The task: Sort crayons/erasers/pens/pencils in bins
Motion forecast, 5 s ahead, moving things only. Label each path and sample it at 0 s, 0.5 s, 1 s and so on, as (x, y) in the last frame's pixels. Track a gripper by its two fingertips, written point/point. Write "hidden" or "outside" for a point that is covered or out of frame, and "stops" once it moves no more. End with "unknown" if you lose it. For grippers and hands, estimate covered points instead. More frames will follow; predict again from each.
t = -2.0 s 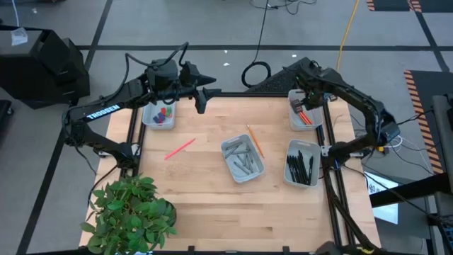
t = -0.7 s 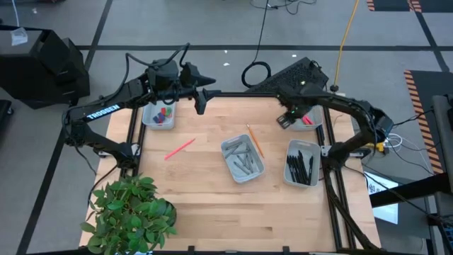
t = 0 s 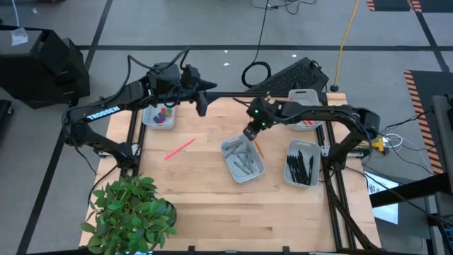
orange pencil: (256, 141) (256, 141) (256, 141) (260, 137) (270, 118) (285, 106) (298, 111) (301, 113) stops
plastic bin of grey crayons: (242, 158) (238, 170) (237, 174) stops
robot's left gripper: (216, 85)/(221, 94) (217, 83)/(223, 92) (216, 81)/(222, 90) (216, 83)/(221, 92) (213, 86)/(218, 96) (208, 95)/(212, 105) (207, 99)/(210, 110) (207, 99)/(211, 110) (195, 123)/(201, 131) (178, 143)/(185, 151) (172, 149)/(177, 157)
robot's right gripper: (247, 128)/(250, 125) (245, 149)/(248, 146) (254, 141)/(257, 138) (255, 142)/(257, 141) (257, 135)/(258, 135) (284, 112)/(284, 111) (301, 108)/(301, 107) (300, 113)/(302, 111) (290, 104)/(294, 101) (286, 100)/(290, 96) (287, 106)/(291, 102)

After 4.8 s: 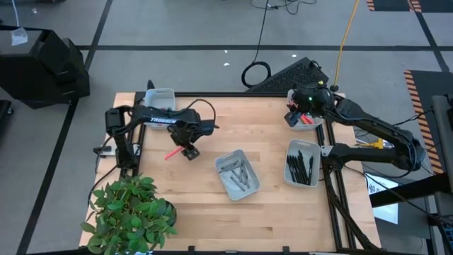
pink pencil: (180, 149) (179, 149) (182, 150) (199, 142) (206, 138) (202, 140) (198, 140) (200, 135) (221, 115) (233, 106) (233, 108)
robot's left gripper: (177, 145)/(183, 153) (170, 154)/(174, 160) (175, 155)/(175, 156) (196, 145)/(197, 145) (196, 145)/(199, 147) (192, 146)/(194, 147) (186, 147)/(187, 148) (185, 146)/(186, 147) (218, 126)/(219, 127) (234, 121)/(234, 122) (235, 122)/(236, 123)
robot's right gripper: (286, 104)/(290, 100) (287, 106)/(290, 102) (286, 107)/(290, 103) (284, 107)/(288, 102) (284, 107)/(288, 103) (282, 105)/(286, 101) (282, 105)/(286, 102) (282, 105)/(286, 102) (259, 107)/(263, 103) (238, 115)/(240, 108) (233, 117)/(234, 112)

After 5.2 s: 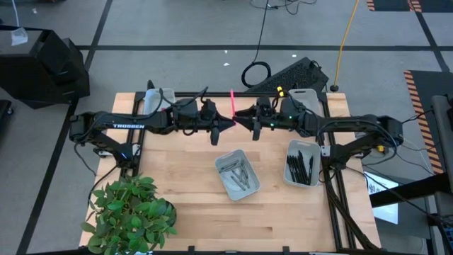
pink pencil: (233, 108) (233, 108) (260, 102) (287, 105) (297, 111) (298, 115) stops
robot's left gripper: (235, 123)/(236, 124) (235, 124)/(235, 125) (222, 119)/(225, 126) (206, 104)/(211, 112) (206, 107)/(211, 114) (206, 110)/(210, 117) (206, 109)/(211, 116) (208, 106)/(213, 113) (207, 109)/(211, 115) (206, 130)/(207, 141) (191, 139)/(189, 151)
robot's right gripper: (233, 117)/(234, 113) (230, 117)/(230, 116) (242, 116)/(242, 116) (304, 109)/(304, 108) (310, 111)/(310, 110) (308, 114)/(310, 113) (300, 117)/(305, 113) (276, 127)/(278, 124) (279, 143)/(279, 143) (276, 167)/(276, 166) (273, 175)/(273, 175)

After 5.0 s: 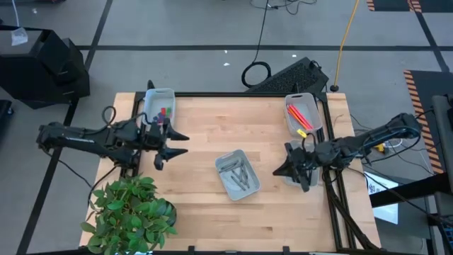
robot's left gripper: (191, 139)/(189, 151) (191, 146)/(190, 157) (187, 148)/(186, 159) (177, 149)/(175, 160) stops
robot's right gripper: (273, 175)/(273, 175) (284, 173)/(284, 173) (299, 170)/(299, 169) (297, 173)/(297, 172) stops

